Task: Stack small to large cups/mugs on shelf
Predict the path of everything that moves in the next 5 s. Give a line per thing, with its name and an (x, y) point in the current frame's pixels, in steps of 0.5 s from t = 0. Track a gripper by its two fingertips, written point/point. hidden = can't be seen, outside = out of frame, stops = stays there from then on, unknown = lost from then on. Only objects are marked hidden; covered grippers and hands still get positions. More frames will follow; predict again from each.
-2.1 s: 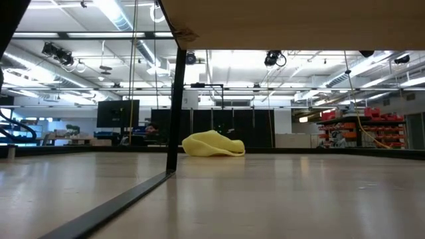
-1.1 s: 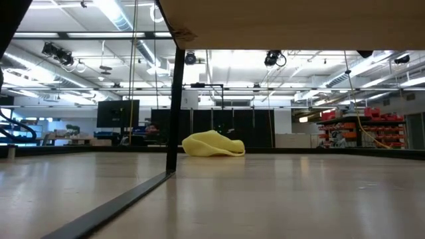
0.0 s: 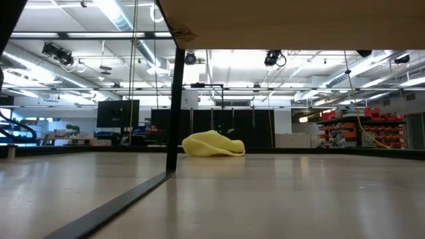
robot's left gripper: outside (196, 7)/outside (204, 20)/(206, 15) outside (165, 32)/(166, 31) (178, 33)/(178, 33) (197, 11)/(197, 9) outside outside outside outside
robot's right gripper: (324, 40)/(324, 44) outside outside outside outside outside outside outside outside outside outside

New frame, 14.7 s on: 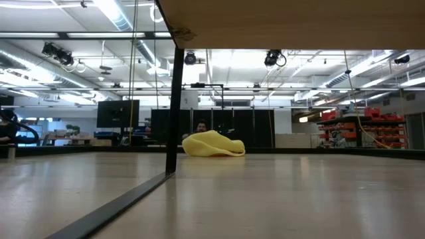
robot's left gripper: outside outside outside outside outside outside outside outside outside outside (93, 2)/(90, 0)

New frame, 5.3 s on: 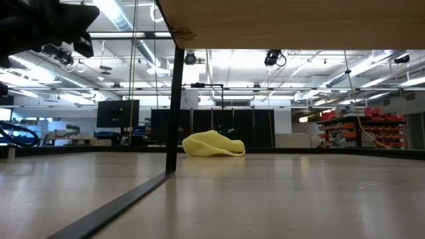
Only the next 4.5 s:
robot's left gripper: (98, 12)/(97, 10) (105, 38)/(103, 36) (104, 52)/(103, 51) (103, 60)/(102, 59) stops
robot's right gripper: outside outside (359, 9)/(357, 11) (358, 41)/(356, 43) stops

